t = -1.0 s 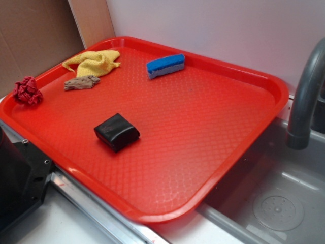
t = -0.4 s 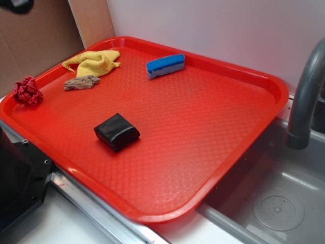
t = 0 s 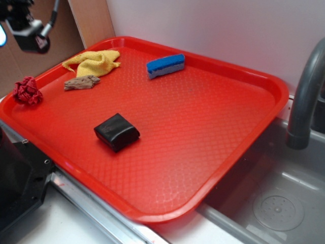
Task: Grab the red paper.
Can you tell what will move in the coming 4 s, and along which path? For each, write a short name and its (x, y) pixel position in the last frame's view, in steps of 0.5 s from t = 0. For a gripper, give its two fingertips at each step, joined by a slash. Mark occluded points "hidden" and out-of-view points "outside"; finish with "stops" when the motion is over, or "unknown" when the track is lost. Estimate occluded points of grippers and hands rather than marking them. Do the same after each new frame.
crumpled red paper: (27, 91) (27, 91) (28, 91) (31, 90) (34, 88) (39, 86) (41, 77) (43, 48) (83, 17)
robot's right gripper: (5, 43)/(40, 47) outside/(35, 73) outside/(31, 77) outside/(35, 85) (11, 92)/(45, 91) (27, 91)/(52, 91) (25, 88)/(48, 88) (31, 56)/(52, 57) (77, 16)/(98, 20)

